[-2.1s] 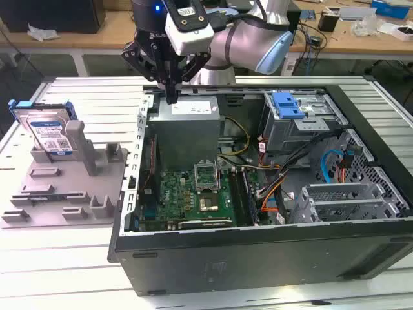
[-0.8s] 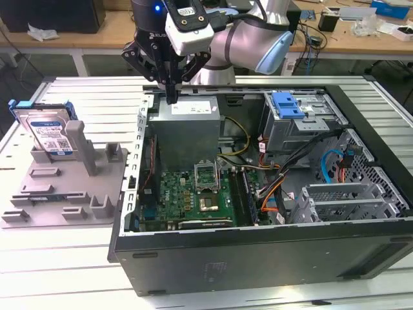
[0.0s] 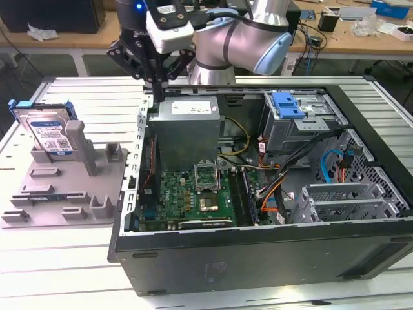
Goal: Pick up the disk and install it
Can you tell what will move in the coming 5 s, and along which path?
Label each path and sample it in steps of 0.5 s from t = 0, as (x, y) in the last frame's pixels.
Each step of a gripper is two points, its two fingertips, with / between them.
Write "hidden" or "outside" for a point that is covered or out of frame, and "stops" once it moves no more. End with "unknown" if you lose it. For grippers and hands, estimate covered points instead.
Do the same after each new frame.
gripper: (161, 98)/(161, 98) (144, 97)/(143, 97) (129, 96)/(128, 96) (118, 94)/(117, 94) (103, 91)/(102, 91) (91, 88)/(90, 88) (81, 87)/(80, 87) (72, 85)/(71, 85) (62, 83)/(62, 83) (56, 81)/(56, 81) (56, 81)/(55, 81)

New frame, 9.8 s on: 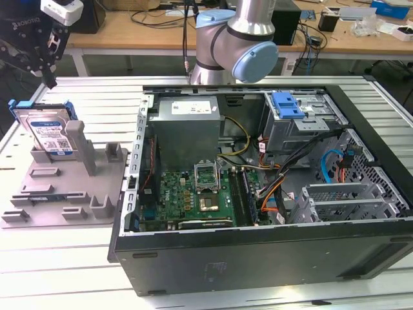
gripper: (51, 84)/(51, 84) (55, 82)/(46, 87) (58, 79)/(42, 90) (56, 79)/(43, 90) (55, 79)/(44, 90) (54, 79)/(45, 91) (54, 79)/(45, 91) (50, 78)/(41, 89) (44, 80)/(35, 91) (42, 81)/(33, 91) (42, 83)/(33, 93)

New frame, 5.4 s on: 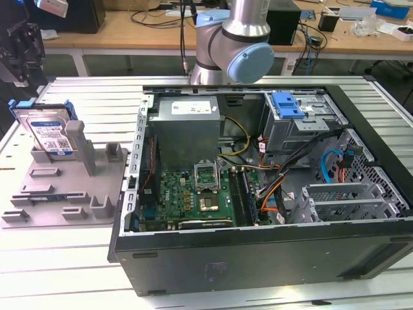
gripper: (42, 84)/(33, 95) (39, 84)/(31, 95) (33, 85)/(24, 95) (33, 86)/(24, 97) (31, 88)/(23, 99) (30, 89)/(22, 100) (30, 92)/(23, 103) (31, 93)/(23, 104) (31, 96)/(23, 107) (31, 98)/(24, 109) (32, 99)/(25, 110)

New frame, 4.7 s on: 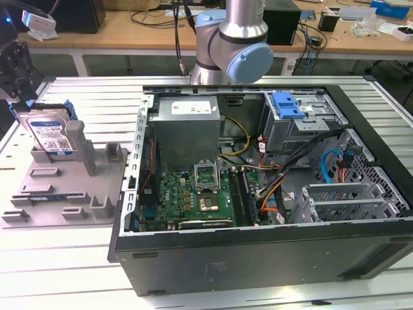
gripper: (32, 98)/(25, 109) (33, 100)/(26, 111) (35, 100)/(27, 111) (35, 101)/(28, 112) (35, 102)/(28, 114) (35, 103)/(28, 115) (35, 105)/(28, 116) (34, 105)/(27, 117) stops

